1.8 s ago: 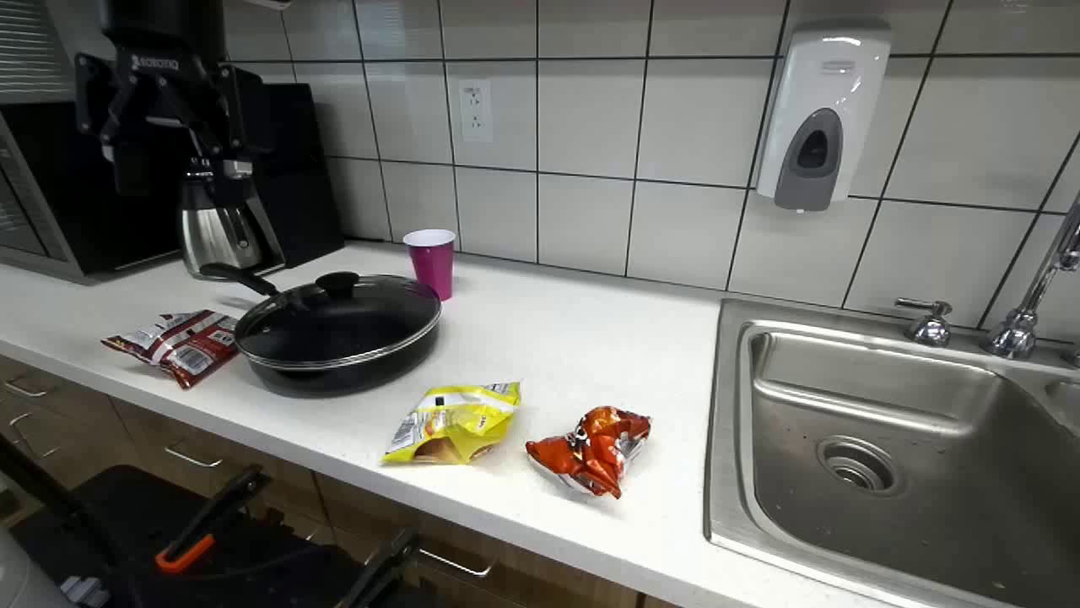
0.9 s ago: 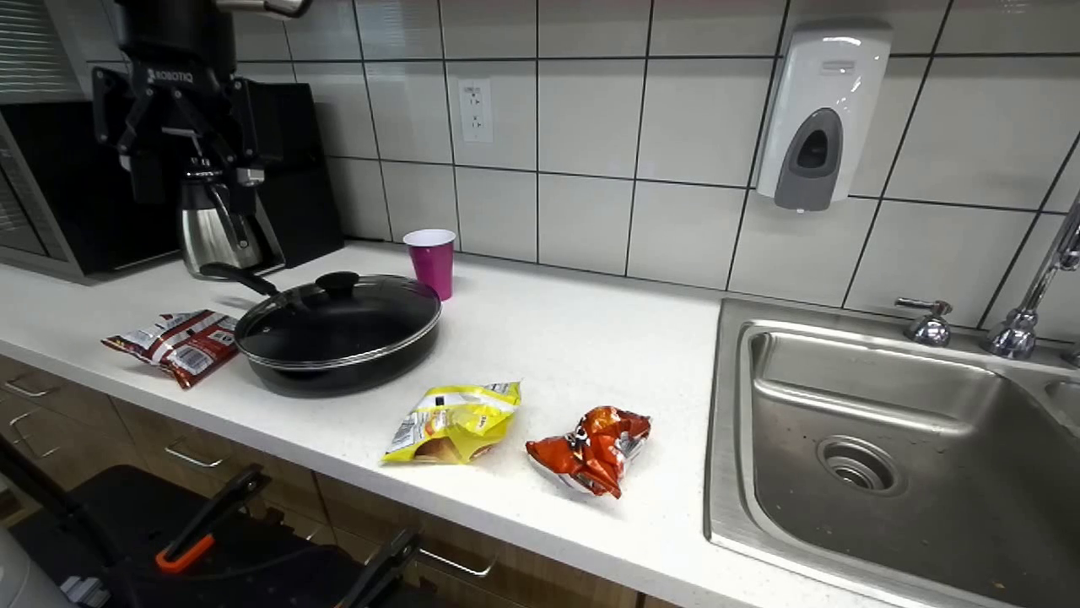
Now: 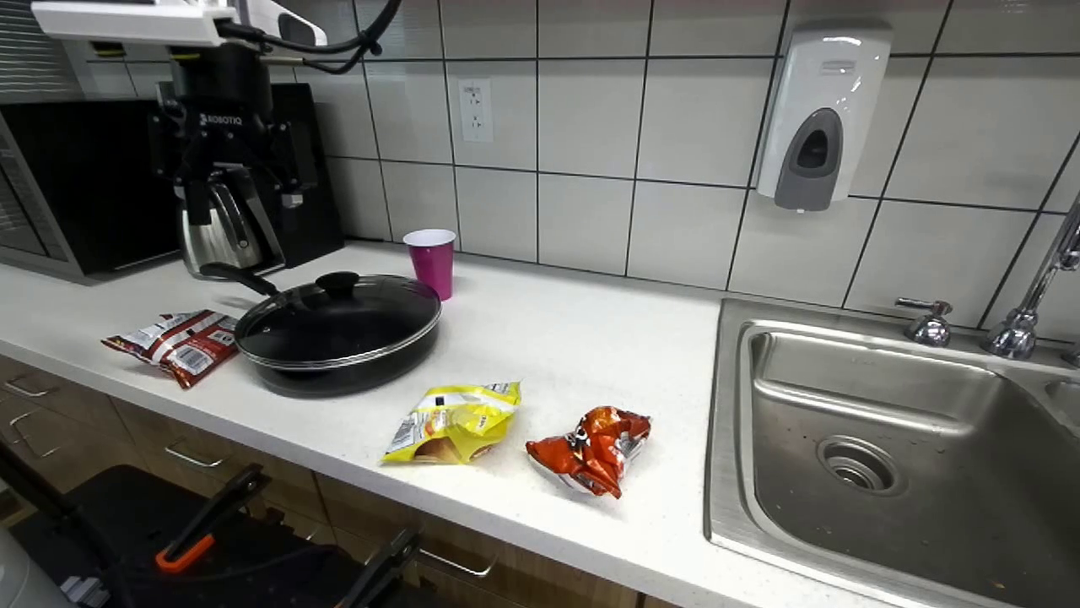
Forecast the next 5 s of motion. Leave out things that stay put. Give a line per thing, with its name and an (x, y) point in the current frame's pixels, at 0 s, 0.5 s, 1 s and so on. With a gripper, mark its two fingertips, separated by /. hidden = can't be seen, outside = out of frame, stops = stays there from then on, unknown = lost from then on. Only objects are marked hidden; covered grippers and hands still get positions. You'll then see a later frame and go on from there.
glass lid with black knob: (337, 319) (337, 319) (337, 319) (337, 319) (337, 319) (337, 319) (337, 319) (337, 319) (337, 318) (339, 312) (357, 302)
gripper: (288, 230)/(206, 224) (298, 239)/(220, 235) (306, 257)/(232, 252) (319, 271)/(250, 267) (334, 283)/(271, 280) (351, 291)/(291, 287) (358, 291)/(300, 287) (364, 291)/(309, 287) (359, 294)/(321, 291) (359, 287)/(322, 284) (361, 266)/(323, 263)

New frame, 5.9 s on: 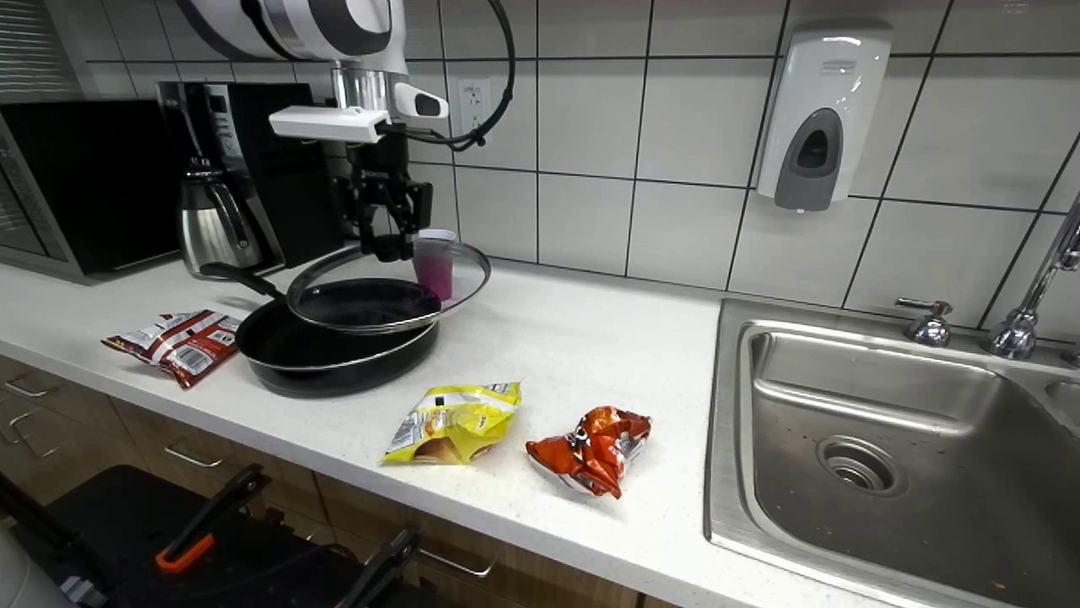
glass lid with black knob: (388, 285) (425, 290) (462, 294) (491, 301) (513, 304) (528, 305) (538, 310) (547, 317) (555, 325) (563, 333) (566, 342)
gripper: (407, 259)/(371, 254) (442, 260)/(406, 254) (480, 267)/(444, 259) (509, 273)/(472, 264) (531, 278)/(495, 268) (545, 280)/(510, 270) (553, 286)/(519, 276) (564, 297)/(531, 286) (571, 306)/(540, 294) (576, 315)/(546, 302) (579, 324)/(549, 311)

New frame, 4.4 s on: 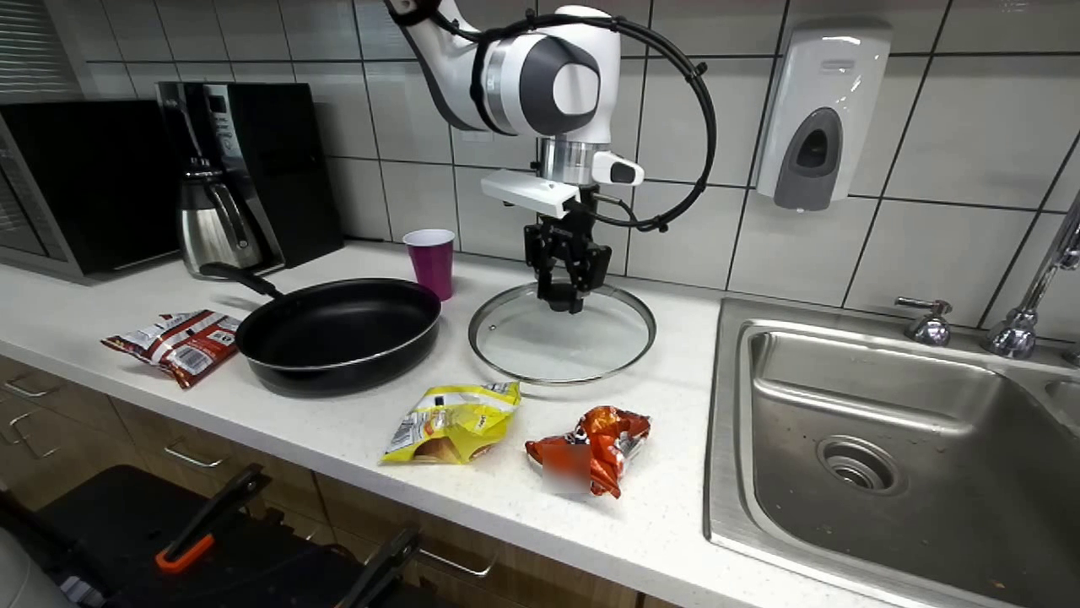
gripper: (575, 313)/(545, 301) (578, 323)/(549, 310) (582, 328)/(553, 315) (585, 329)/(554, 315) (598, 309)/(555, 291) (590, 290)/(545, 272) (580, 286)/(534, 268) (588, 286)/(541, 270) (576, 284)/(529, 269) (544, 296)/(503, 277) (507, 320)/(474, 297)

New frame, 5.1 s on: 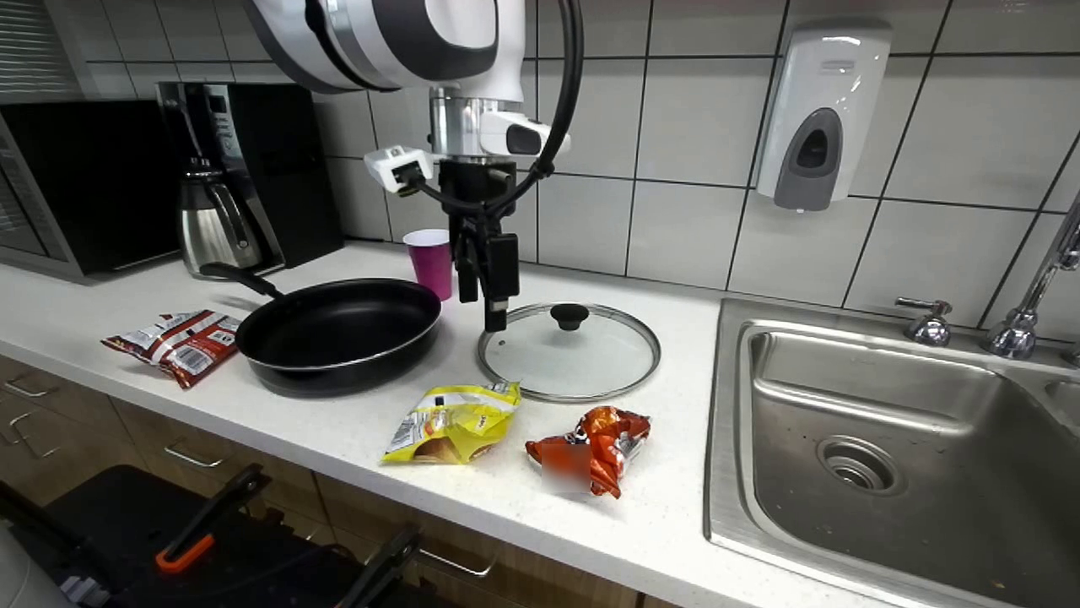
yellow snack bag: (452, 424) (452, 424) (452, 424) (452, 424) (452, 425) (454, 423) (458, 419) (463, 407) (471, 381) (480, 337) (472, 298)
gripper: (498, 329)/(468, 303) (479, 362)/(460, 330) (465, 381)/(456, 347) (464, 403)/(460, 368) (461, 417)/(460, 380) (464, 417)/(463, 386) (468, 408)/(467, 399) (472, 397)/(472, 397) (480, 365)/(480, 365) (488, 321)/(488, 321) (478, 281)/(478, 280)

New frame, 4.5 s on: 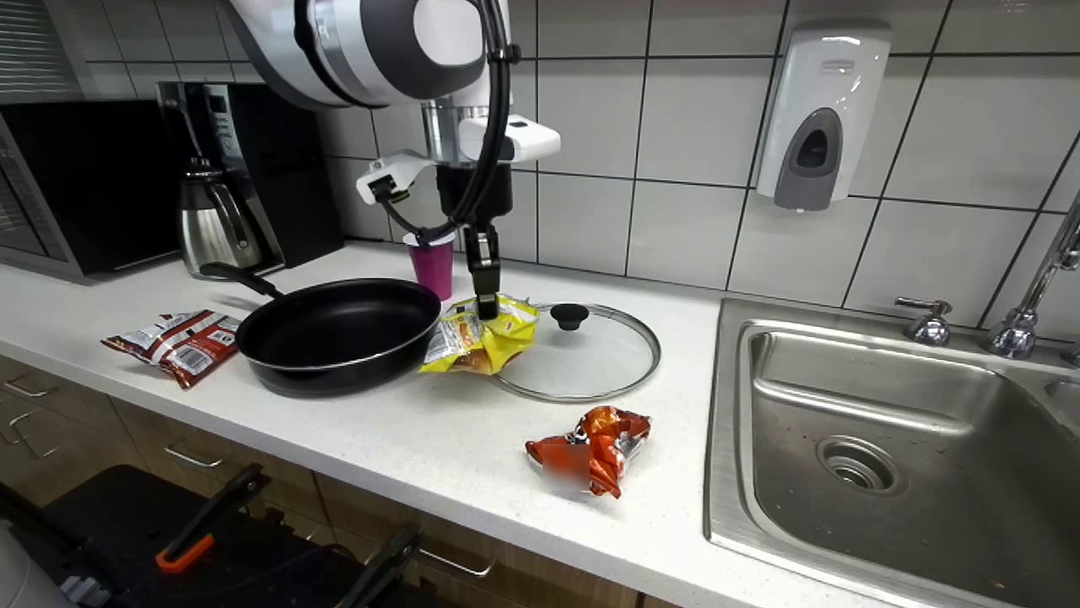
yellow snack bag: (481, 334) (471, 295) (443, 282) (414, 272) (400, 275) (388, 282) (375, 291) (361, 301) (358, 308) (368, 312) (377, 314)
gripper: (488, 319)/(488, 318) (477, 278)/(476, 278) (444, 258)/(443, 258) (414, 257)/(414, 257) (402, 261)/(402, 261) (391, 269)/(390, 269) (380, 278)/(379, 278) (365, 286)/(364, 286) (361, 295)/(360, 295) (374, 300)/(373, 299) (386, 303)/(385, 303)

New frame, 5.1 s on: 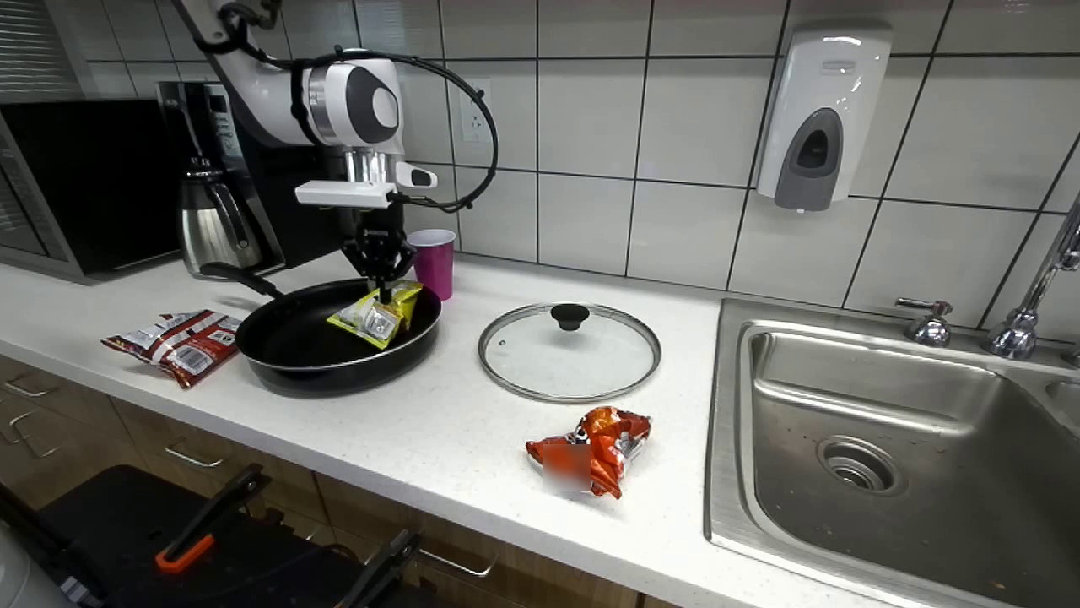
gripper: (386, 303)/(385, 303) (381, 305)/(381, 305) (386, 307)/(373, 306) (396, 301)/(356, 297) (397, 287)/(349, 282) (405, 262)/(357, 257) (432, 261)/(383, 254) (459, 269)/(407, 260) (491, 288)/(435, 275) (532, 318)/(471, 304) (565, 351)/(502, 333)

